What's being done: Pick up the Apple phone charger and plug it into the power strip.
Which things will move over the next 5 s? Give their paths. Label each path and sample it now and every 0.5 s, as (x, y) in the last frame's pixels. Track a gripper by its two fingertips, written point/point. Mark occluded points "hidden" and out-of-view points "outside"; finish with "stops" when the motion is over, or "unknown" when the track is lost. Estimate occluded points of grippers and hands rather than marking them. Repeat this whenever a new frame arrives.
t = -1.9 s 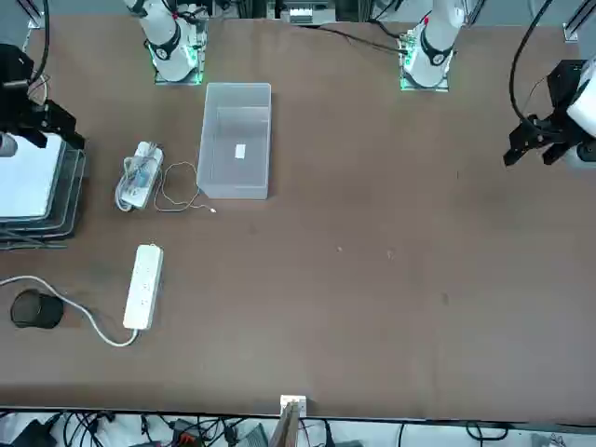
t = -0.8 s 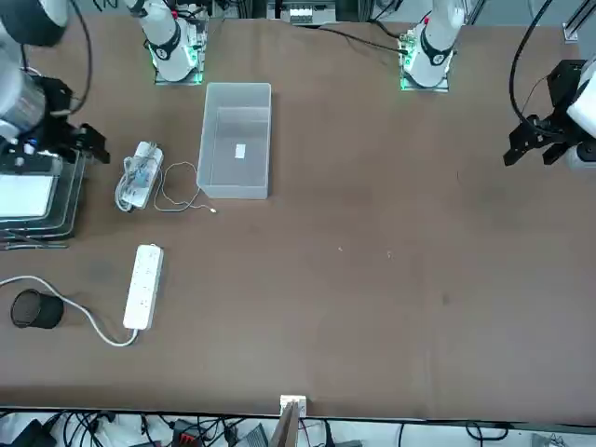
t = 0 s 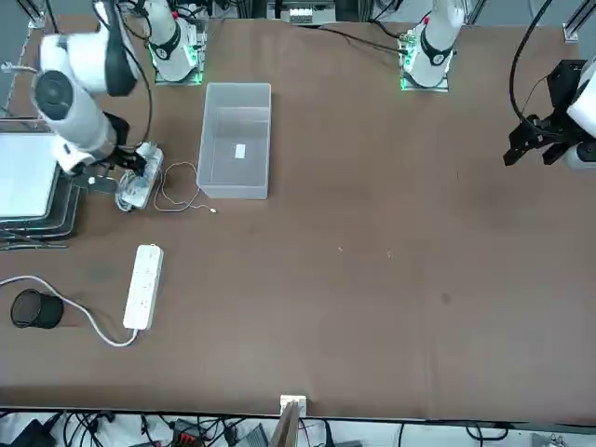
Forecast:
phone charger with white cable: (142, 178) (142, 178) (142, 178) (142, 178) (142, 178) (142, 178) (142, 177) (142, 176) (135, 184) (135, 203) (138, 225)
left gripper: (143, 174)/(115, 173) (152, 176)/(128, 174) (155, 179)/(132, 176) (153, 178)/(133, 176) (151, 179)/(135, 176) (150, 180)/(136, 177) (150, 179)/(136, 177) (150, 177)/(135, 175) (144, 187)/(128, 183) (145, 206)/(129, 202) (148, 229)/(131, 225)

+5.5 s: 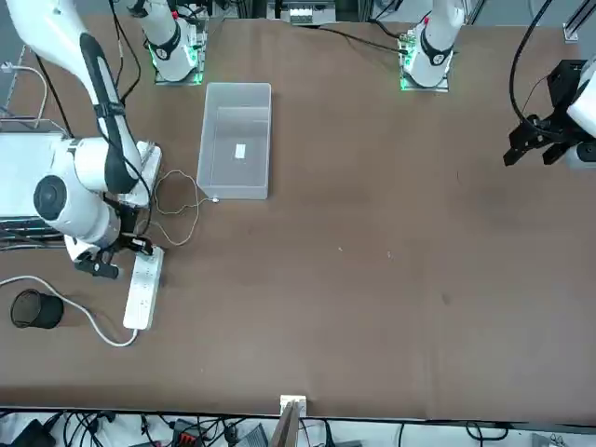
left gripper: (151, 251)/(134, 248) (153, 252)/(136, 249) (155, 252)/(139, 250) (154, 252)/(138, 250) (153, 252)/(138, 250) (153, 253)/(138, 250) (154, 254)/(139, 250) (155, 255)/(140, 251) (157, 258)/(135, 253) (144, 251)/(116, 246) (126, 241)/(93, 236)

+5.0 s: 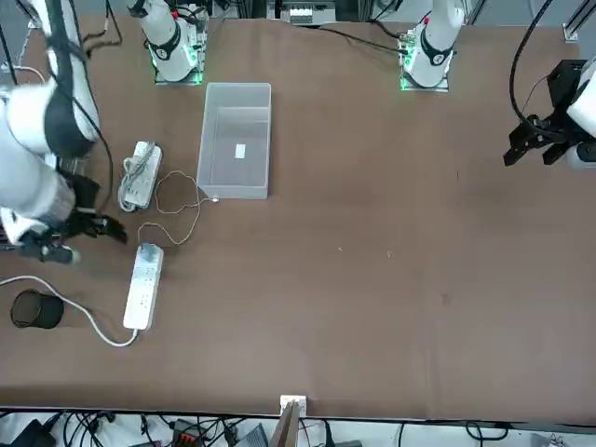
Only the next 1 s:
left gripper: (126, 241)/(93, 236) (96, 203)/(59, 197) (74, 171)/(35, 171)

